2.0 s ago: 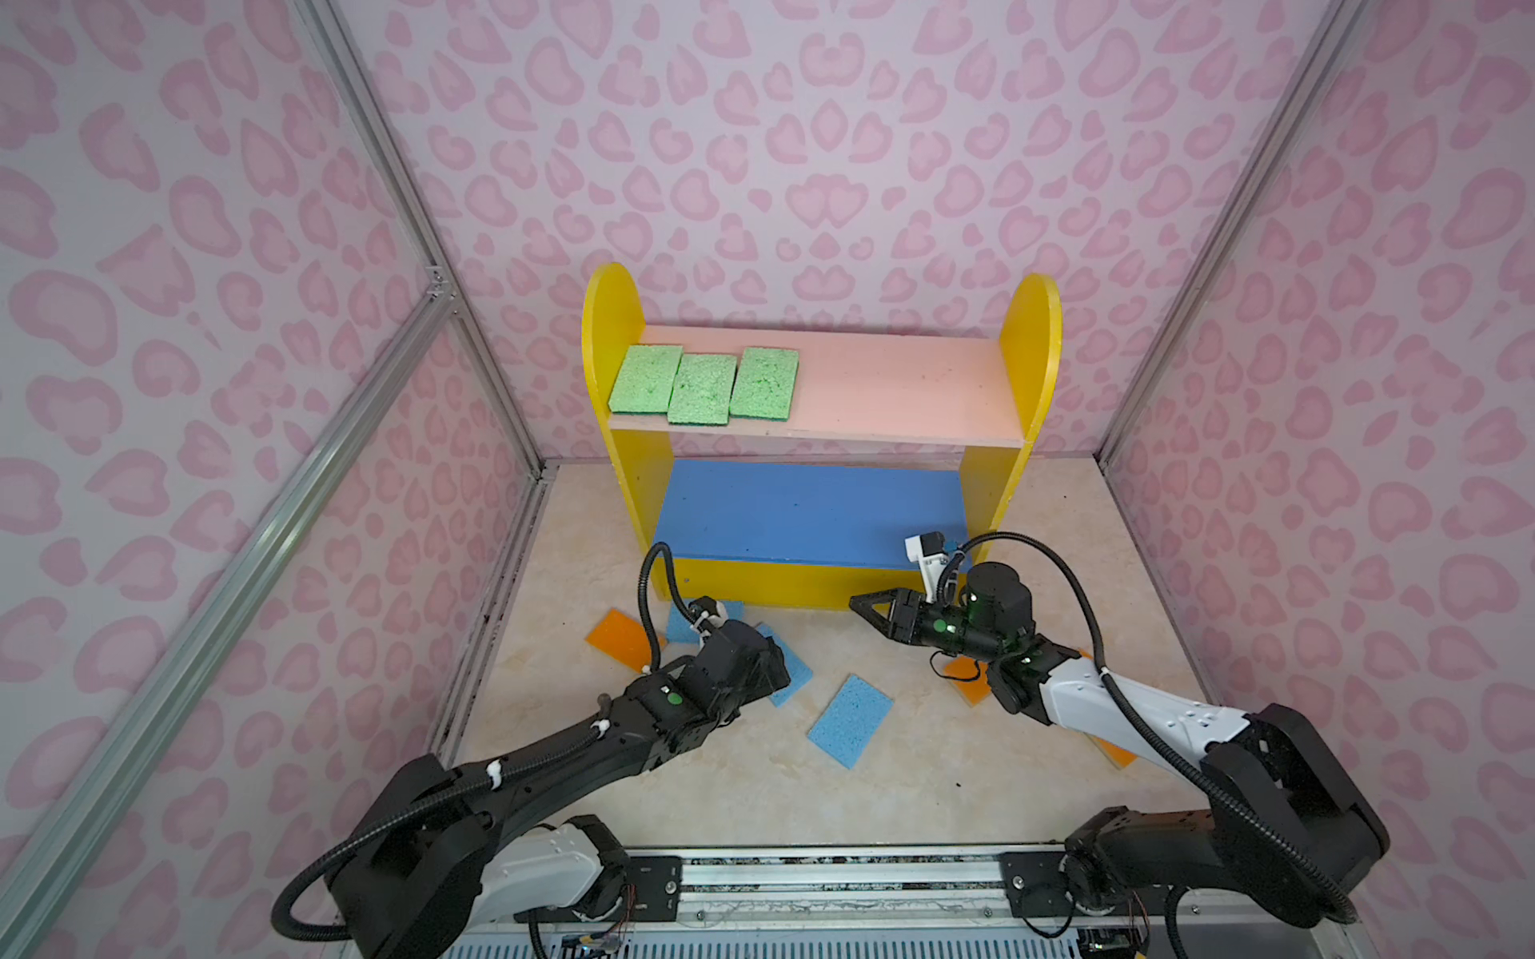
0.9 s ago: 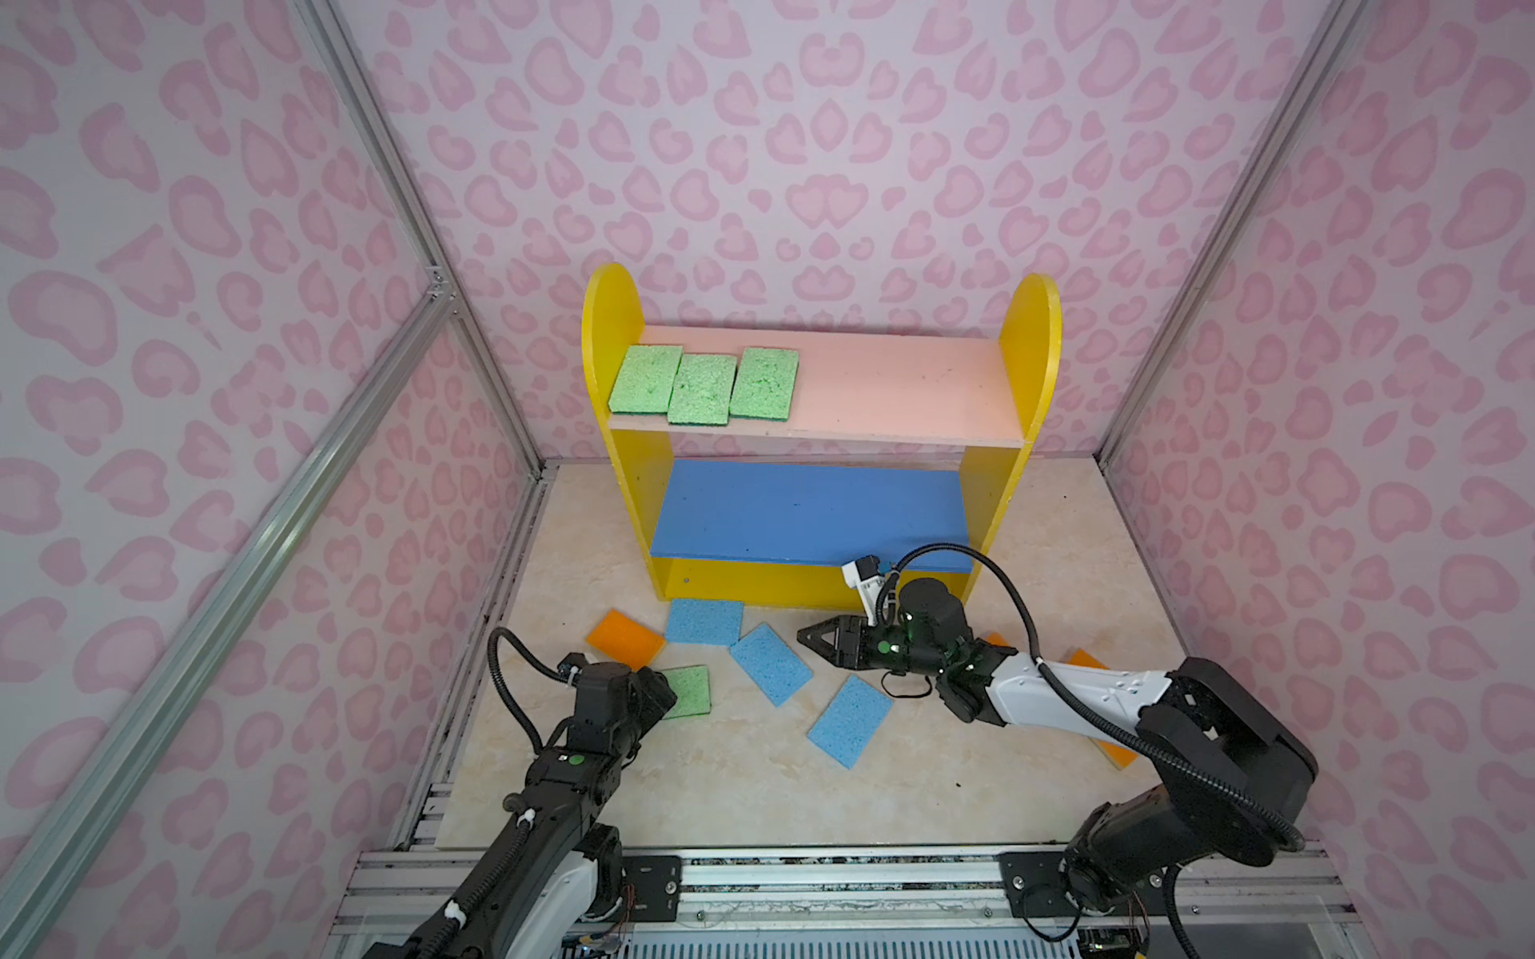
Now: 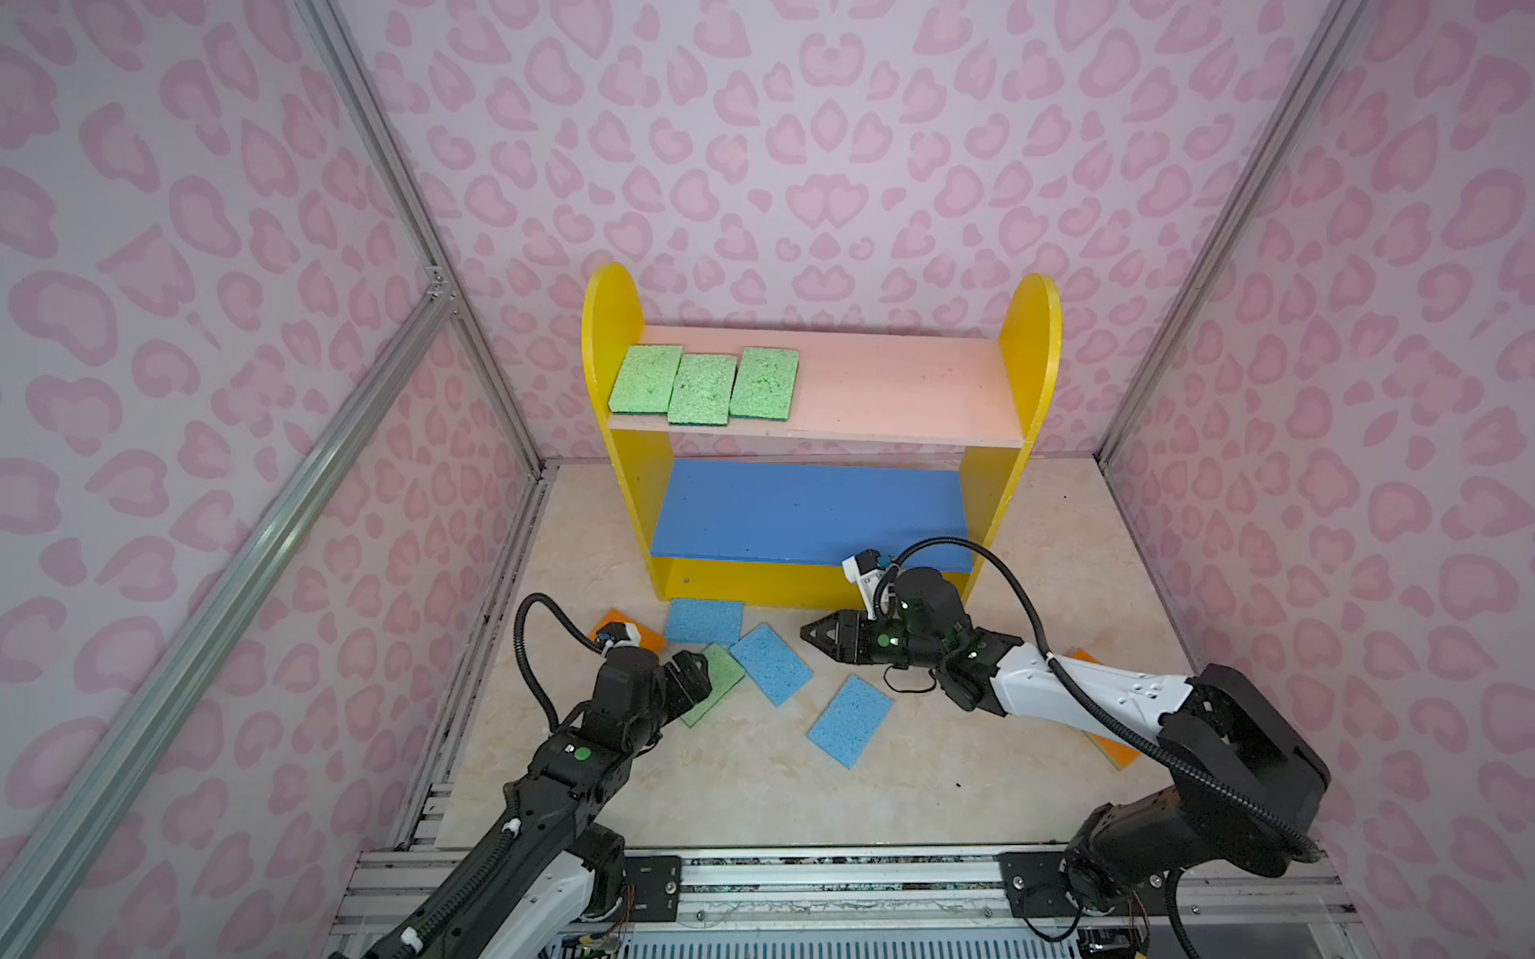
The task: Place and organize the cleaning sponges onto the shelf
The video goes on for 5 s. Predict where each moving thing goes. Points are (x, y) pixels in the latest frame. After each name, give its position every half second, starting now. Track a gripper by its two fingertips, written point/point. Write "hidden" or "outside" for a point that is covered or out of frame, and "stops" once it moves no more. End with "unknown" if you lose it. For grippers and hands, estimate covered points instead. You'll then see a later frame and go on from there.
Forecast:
green sponge: (707, 686) (707, 686) (736, 681) (738, 683) (738, 667) (743, 634) (751, 626) (755, 612) (786, 586) (832, 467) (833, 381)
robot's left gripper: (663, 687)/(706, 660) (655, 691)/(698, 666) (700, 711)/(726, 699) (705, 711)/(729, 700) (720, 702)/(721, 701) (725, 657)/(726, 657) (734, 657)/(735, 656) (718, 659)/(747, 644) (675, 668)/(726, 647) (674, 684)/(727, 663) (679, 684)/(731, 665)
robot's right gripper: (802, 632)/(816, 633) (805, 639)/(819, 640) (805, 639)/(819, 640) (804, 638)/(818, 639) (804, 641)/(818, 641) (772, 676)/(791, 672) (758, 655)/(775, 653) (766, 644)/(770, 644) (802, 625)/(806, 623) (848, 507)/(853, 505) (850, 401)/(856, 400)

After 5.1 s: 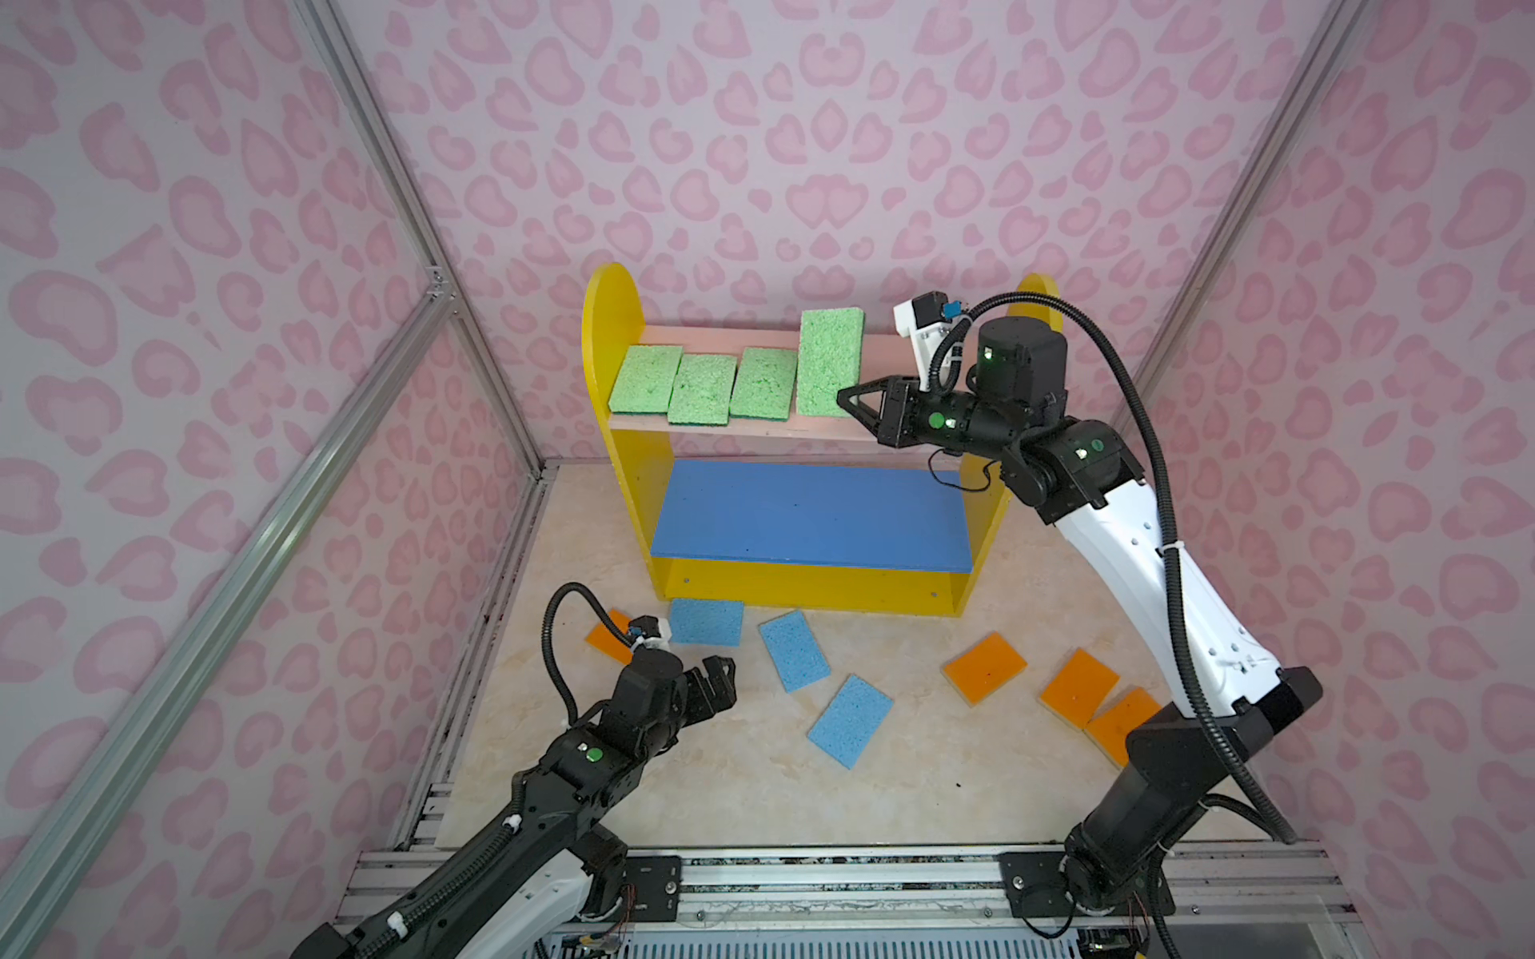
robot's left gripper: (680, 682)/(733, 663) (682, 679)/(734, 661) (683, 677)/(735, 659) (683, 676)/(735, 658) (679, 676)/(730, 660) (670, 662)/(700, 647) (700, 661)/(732, 641) (711, 648)/(735, 627) (716, 636)/(720, 631) (717, 652)/(718, 651) (729, 655)/(730, 655)
robot's right gripper: (839, 397)/(845, 396) (831, 401)/(850, 401) (846, 390)/(871, 390) (832, 386)/(854, 386) (842, 369)/(867, 370) (899, 438)/(923, 435) (911, 583)/(930, 585) (940, 603)/(956, 610) (947, 608)/(964, 615) (890, 632)/(912, 635) (808, 658)/(828, 656)

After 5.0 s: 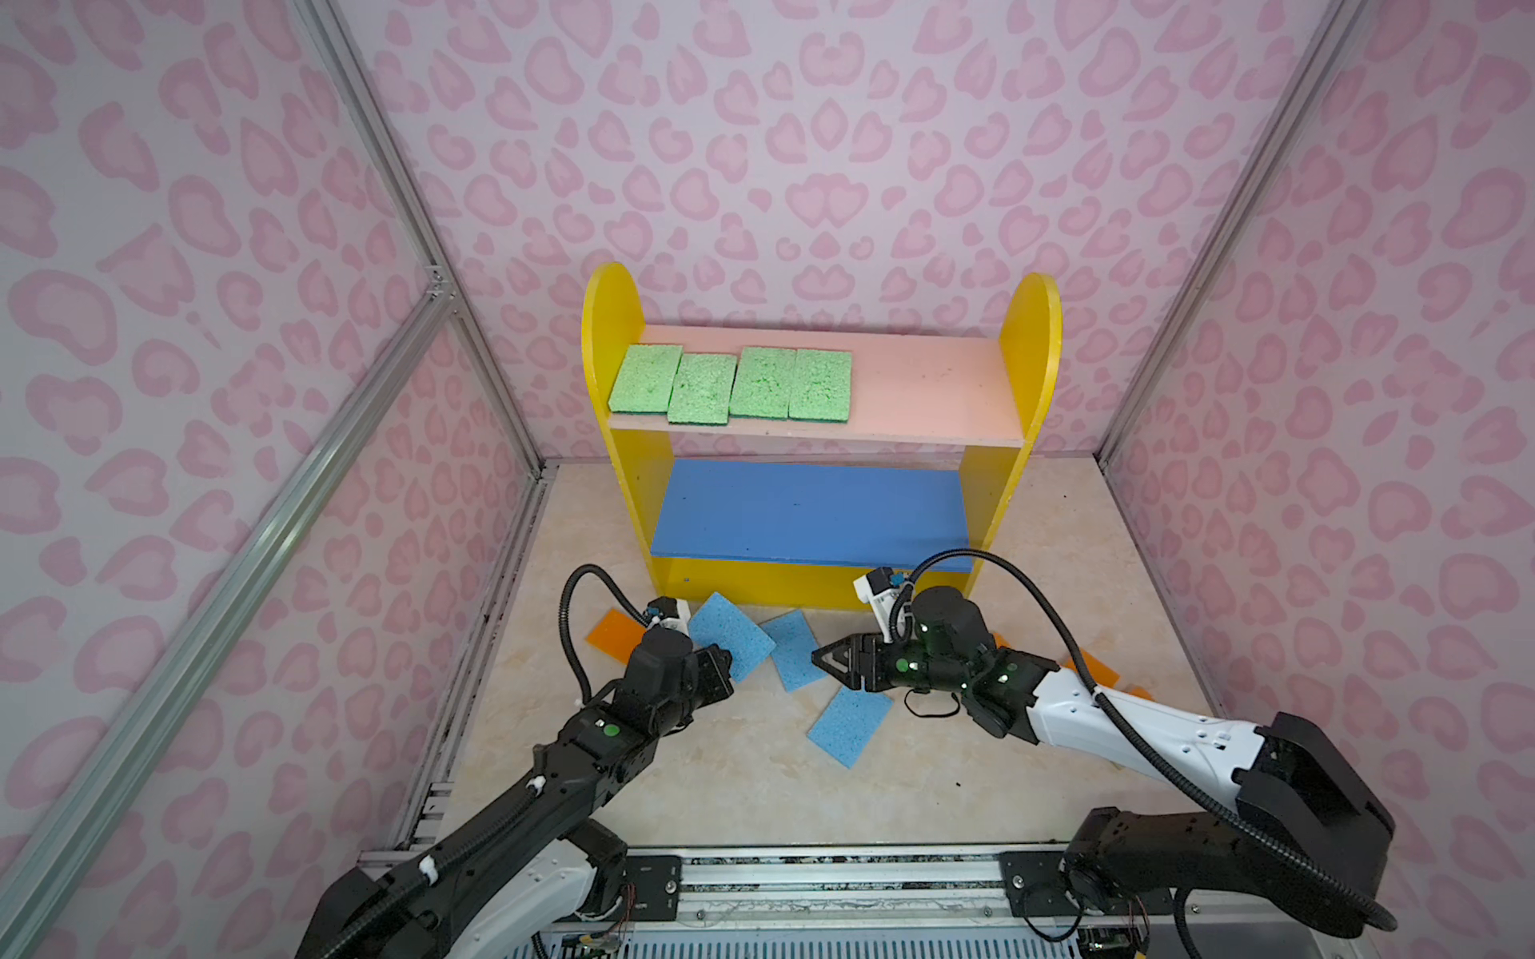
blue sponge: (729, 635) (730, 637) (731, 639) (732, 640) (746, 628) (756, 576) (732, 533) (701, 515) (687, 515) stops
robot's left gripper: (729, 656)/(730, 656) (729, 664)/(730, 663) (724, 660)/(725, 660) (728, 661)/(728, 661) (708, 660)/(746, 654) (665, 686)/(714, 668) (659, 714)/(704, 690) (660, 702)/(701, 679) (661, 707)/(703, 682) (661, 707)/(702, 682) (664, 724)/(708, 701)
robot's right gripper: (813, 657)/(832, 655) (764, 652)/(775, 650) (760, 653)/(775, 651) (765, 651)/(772, 650) (774, 648)/(775, 648) (790, 597)/(790, 598) (759, 549)/(759, 549) (715, 531)/(716, 531) (702, 532)/(702, 533) (689, 531)/(700, 538) (704, 529)/(722, 541)

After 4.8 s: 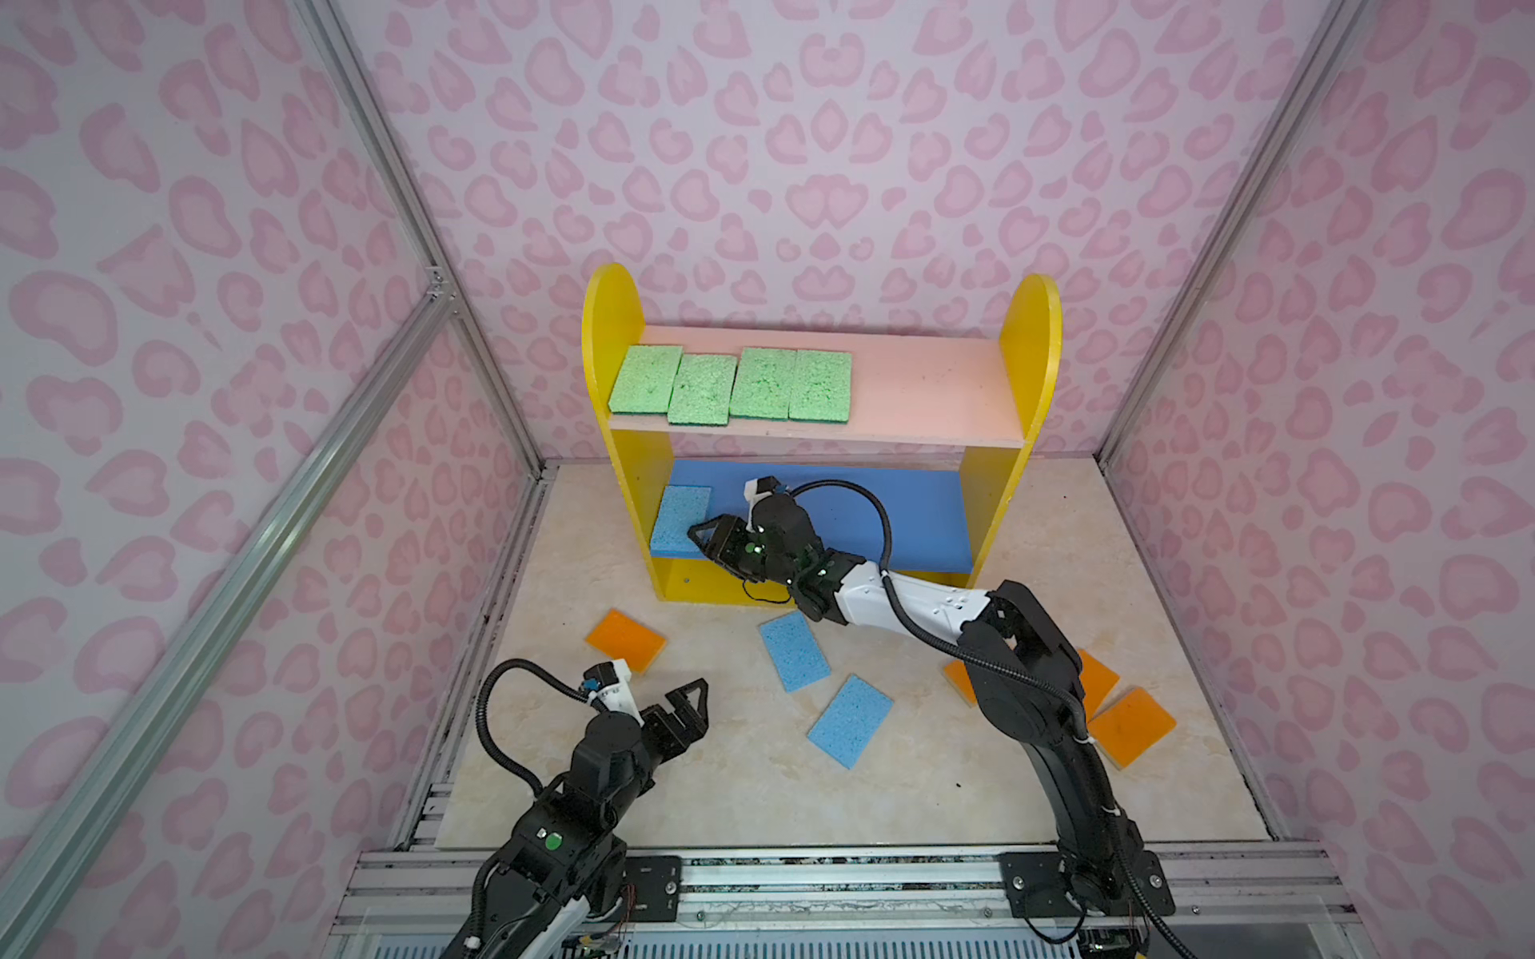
blue sponge: (794, 652) (794, 652) (794, 652) (794, 652) (796, 649) (796, 642) (773, 624) (748, 614) (741, 620) (745, 600) (749, 562)
robot's left gripper: (662, 708)/(705, 685) (679, 723)/(713, 706) (719, 709)/(751, 694) (757, 680)/(784, 668) (780, 669)/(794, 662) (791, 660)/(792, 660) (769, 636)/(770, 635) (731, 637)/(732, 637) (730, 640)/(730, 639) (710, 652)/(746, 633) (676, 690)/(724, 665)
robot's right gripper: (689, 530)/(705, 542) (732, 541)/(749, 552) (812, 583)/(831, 591) (892, 603)/(910, 614) (910, 608)/(928, 619) (906, 612)/(928, 624) (844, 635)/(867, 639) (783, 648)/(797, 646) (768, 640)/(778, 639) (775, 632)/(776, 632) (771, 576)/(771, 576)

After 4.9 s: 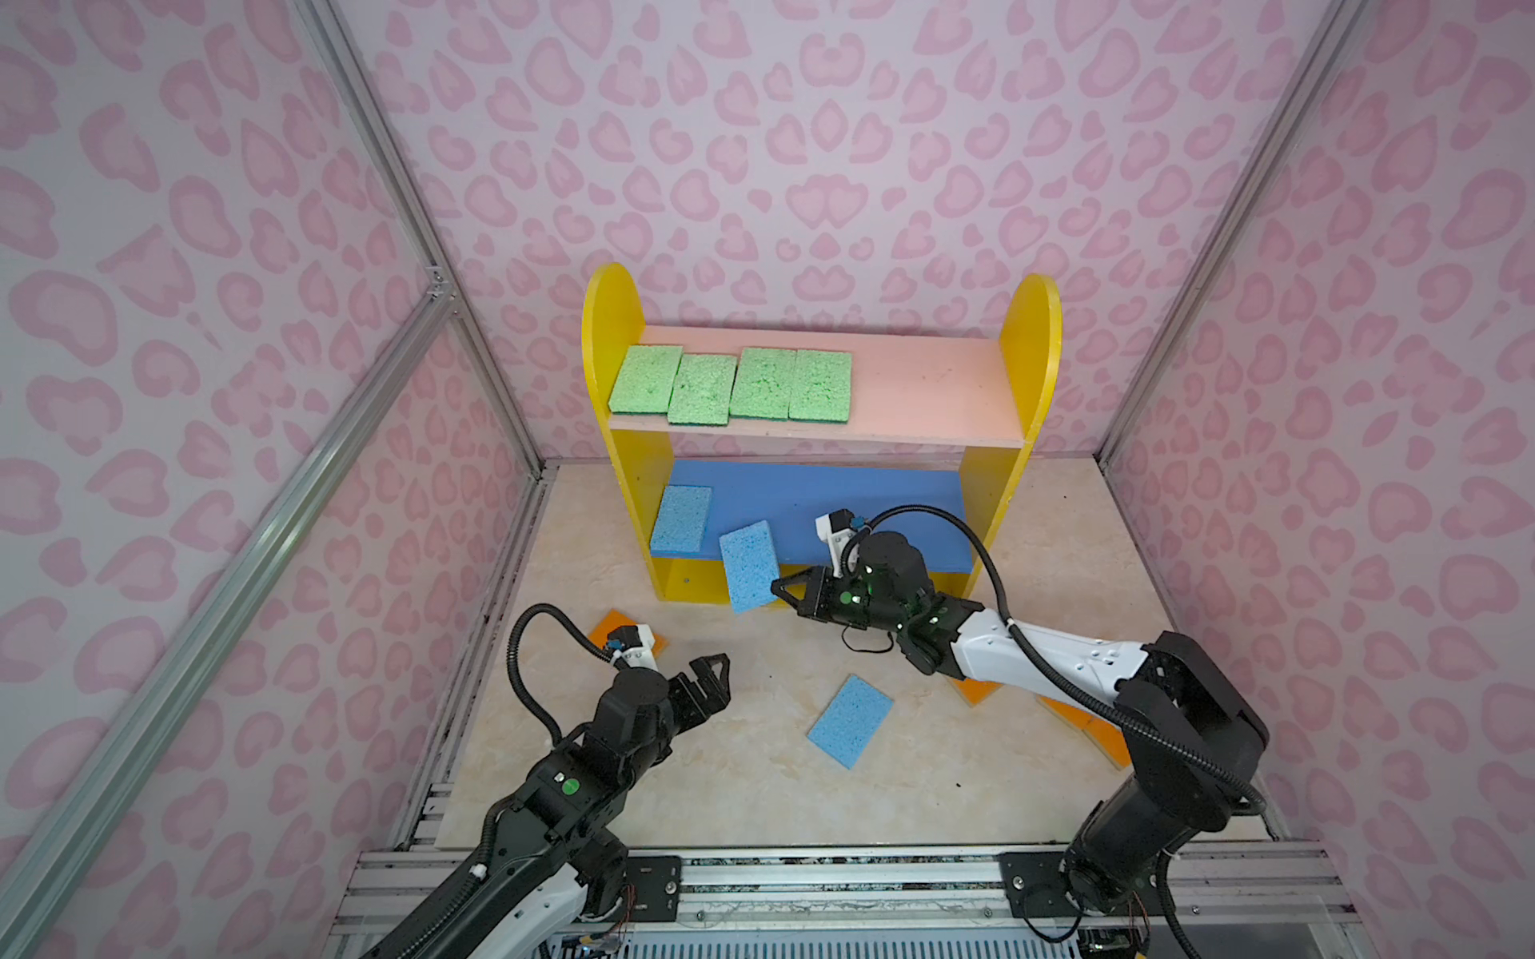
blue sponge: (751, 566) (737, 537) (730, 519) stops
blue sponge: (849, 719) (849, 719) (849, 719) (849, 719) (849, 719) (849, 719) (848, 714) (843, 696) (803, 667) (749, 645) (722, 635)
robot's left gripper: (678, 683)/(727, 659) (669, 715)/(718, 690) (667, 722)/(716, 696) (669, 722)/(719, 699) (702, 721)/(748, 709) (775, 718)/(802, 718) (813, 726)/(834, 726) (834, 723)/(835, 723) (779, 683)/(780, 683) (709, 661)/(709, 660) (704, 657)/(704, 657)
robot's right gripper: (773, 585)/(774, 585) (753, 544)/(753, 545) (741, 537)/(743, 539) (735, 527)/(758, 543) (780, 549)/(808, 562) (830, 577)/(858, 584) (880, 592)/(907, 600) (898, 605)/(926, 614) (870, 625)/(897, 632) (787, 639)/(811, 641) (745, 646)/(765, 648)

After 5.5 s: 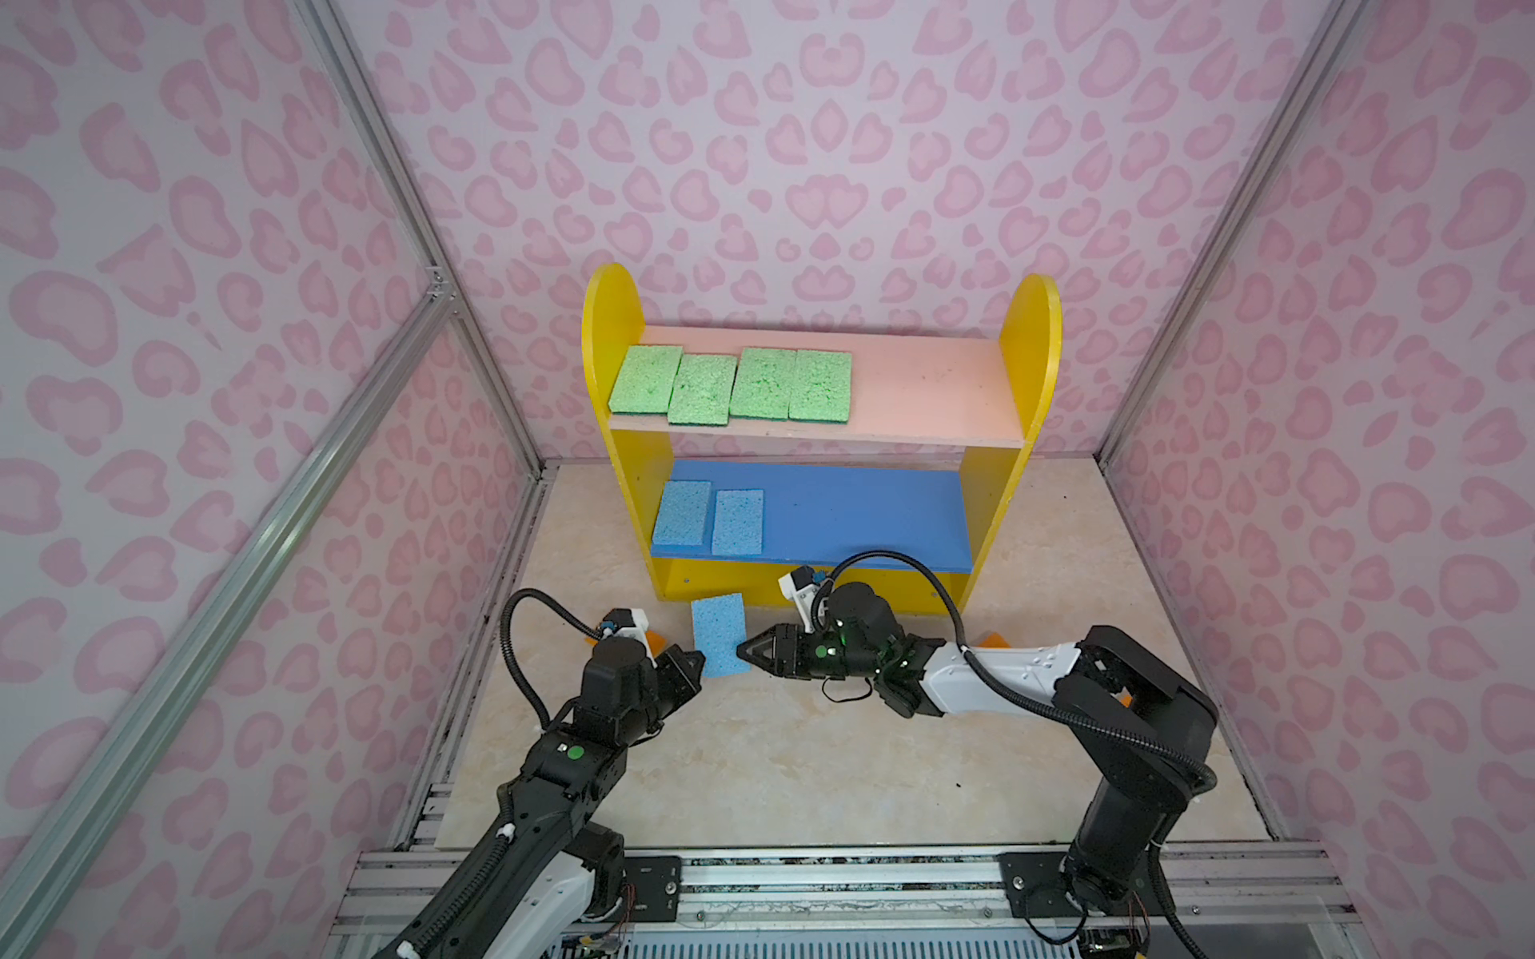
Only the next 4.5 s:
blue sponge: (722, 635) (721, 634) (722, 628) (763, 606) (803, 564) (800, 537) (793, 528) (786, 525) stops
robot's left gripper: (702, 656)/(703, 656) (701, 655)/(702, 654) (685, 660)/(708, 644) (665, 669)/(710, 643) (674, 677)/(723, 652) (673, 692)/(723, 669) stops
robot's right gripper: (738, 651)/(752, 654) (736, 654)/(744, 655) (741, 649)/(743, 650) (779, 633)/(781, 633) (833, 582)/(836, 583) (815, 552)/(818, 553) (810, 542)/(813, 544) (802, 542)/(805, 543) (791, 541)/(797, 544) (780, 531)/(802, 539)

